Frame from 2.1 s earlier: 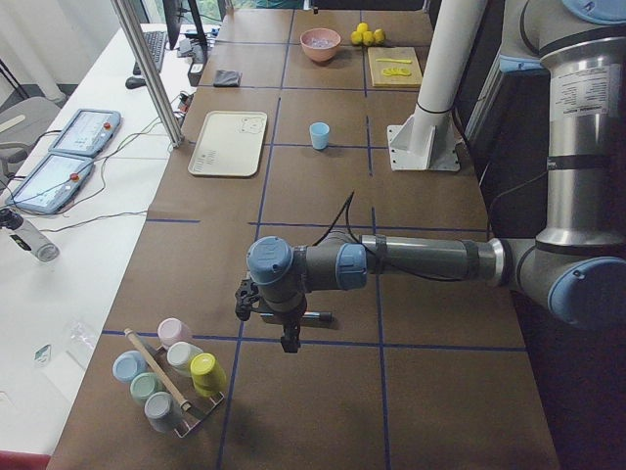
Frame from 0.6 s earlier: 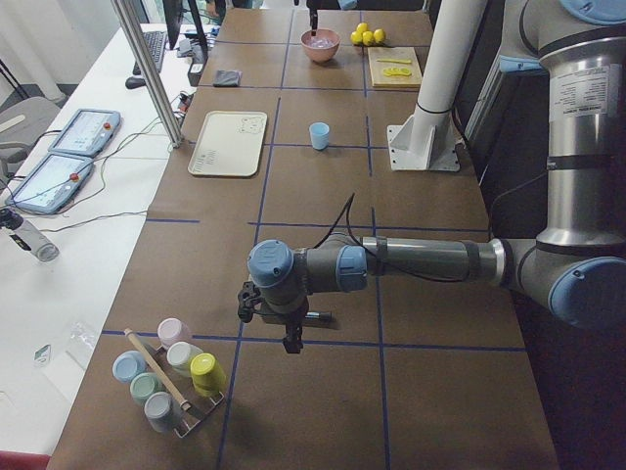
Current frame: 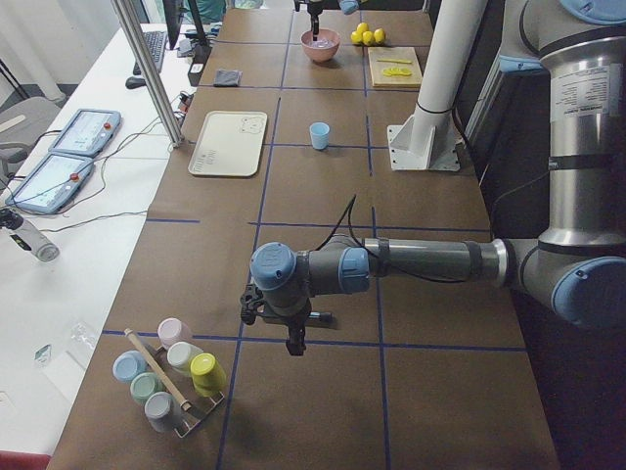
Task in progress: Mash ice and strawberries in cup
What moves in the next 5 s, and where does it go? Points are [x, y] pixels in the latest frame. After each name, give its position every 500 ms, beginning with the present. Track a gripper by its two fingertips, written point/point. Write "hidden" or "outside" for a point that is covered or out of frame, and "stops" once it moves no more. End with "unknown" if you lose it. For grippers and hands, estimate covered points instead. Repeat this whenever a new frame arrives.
clear ice cube: [317, 43] [317, 43] [316, 41] [314, 38] [301, 30] [292, 31] [296, 56] [301, 82] [311, 107] [319, 120] hidden
robot's right gripper: [315, 40]/[313, 31] [316, 43]/[314, 35] [316, 44]/[315, 38] [314, 41]/[313, 38] [301, 29]/[300, 26] [289, 30]/[288, 28] [292, 55]/[291, 53] [300, 86]/[299, 83] [310, 110]/[310, 106] [319, 121]/[318, 116] [318, 126]/[318, 118]

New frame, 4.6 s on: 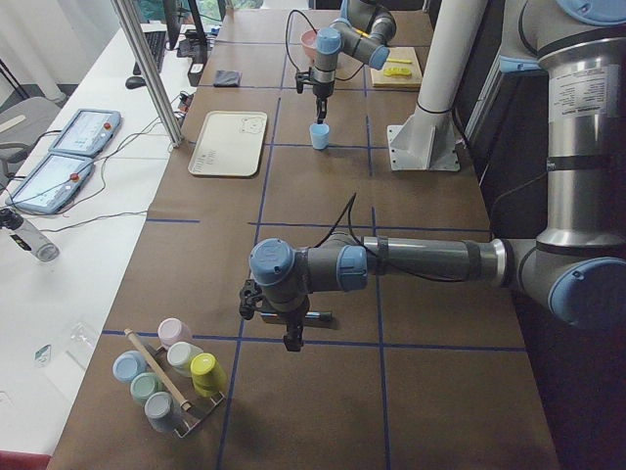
robot's right gripper: [319, 122]/[318, 117] [318, 127]/[318, 117] [311, 121]/[312, 107] [303, 83]/[301, 72] [307, 41]/[300, 32] [314, 30]/[306, 23] [313, 38]/[305, 31] [320, 44]/[314, 37] [323, 46]/[318, 41] [323, 46]/[320, 43] [315, 36]/[313, 33]

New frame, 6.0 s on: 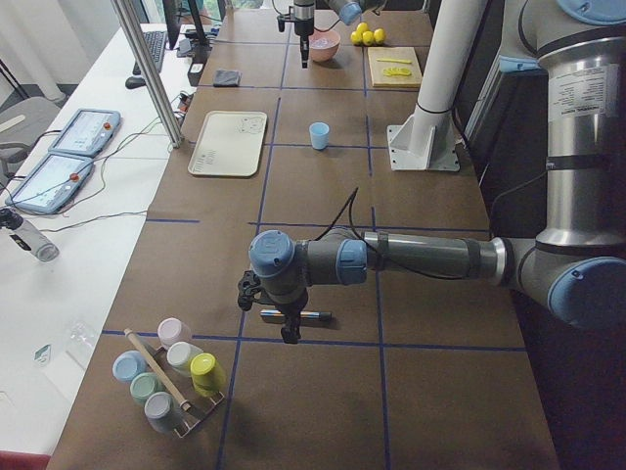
robot's right gripper: [305, 68]/[305, 65] [315, 106]/[316, 103] [323, 123]/[324, 119] [324, 127]/[324, 119] [322, 126]/[323, 112] [310, 105]/[310, 92] [310, 65]/[306, 54] [318, 40]/[312, 31] [322, 42]/[315, 33] [327, 41]/[319, 34] [329, 41]/[322, 35]

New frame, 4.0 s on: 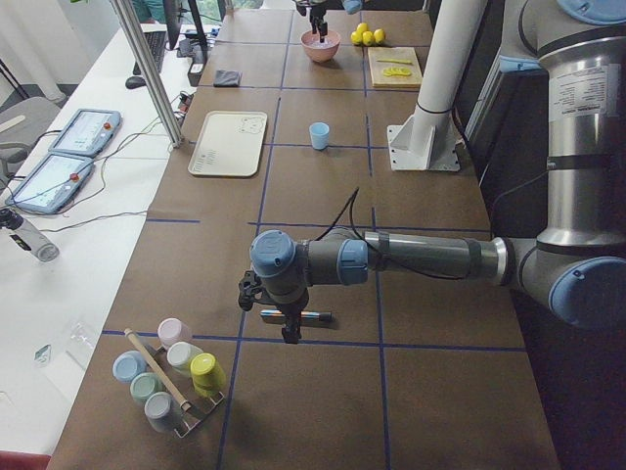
robot's right gripper: [322, 42]/[315, 34] [327, 41]/[319, 34] [329, 41]/[322, 35] [328, 42]/[323, 37] [326, 42]/[324, 40] [320, 39]/[318, 37] [305, 39]/[305, 37] [297, 62]/[298, 60] [300, 87]/[300, 84] [310, 116]/[311, 112] [319, 126]/[320, 123]

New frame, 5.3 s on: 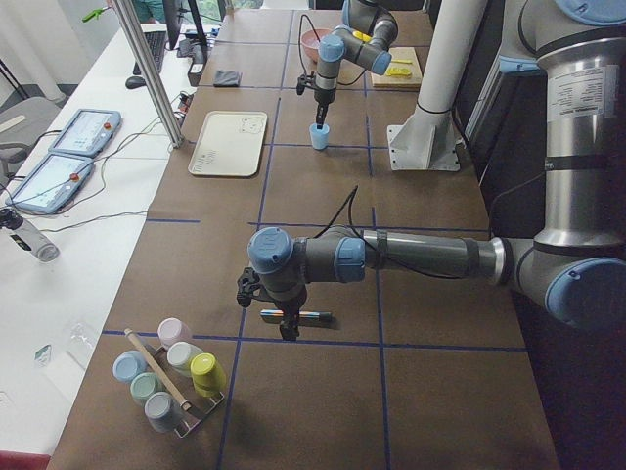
robot's left gripper: [295, 334]/[301, 300] [295, 333]/[301, 299] [290, 328]/[297, 294] [278, 315]/[287, 283] [256, 296]/[270, 266] [252, 280]/[268, 252] [277, 258]/[286, 232] [296, 257]/[301, 233] [303, 269]/[307, 245] [309, 275]/[313, 251] [313, 275]/[317, 252]
robot's right gripper: [319, 127]/[320, 123] [316, 128]/[320, 115] [292, 102]/[295, 89] [282, 57]/[280, 47] [294, 21]/[289, 13] [313, 5]/outside [318, 1]/outside stops

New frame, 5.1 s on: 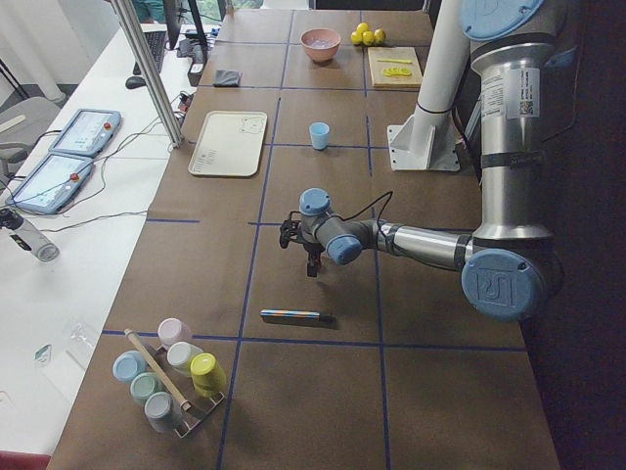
red strawberry: [317, 264] [317, 258] [316, 253] [315, 226] [314, 178] [314, 137] [317, 118] hidden hidden hidden hidden
robot's left gripper: [314, 276]/[318, 252] [317, 276]/[321, 256] [318, 266]/[320, 258] [314, 237]/[315, 229] [309, 183]/[309, 176] [320, 140]/[319, 134] [321, 123]/[319, 118] [322, 123]/[320, 118] [323, 124]/[319, 113] [320, 134]/[319, 119] [299, 170]/[303, 152]

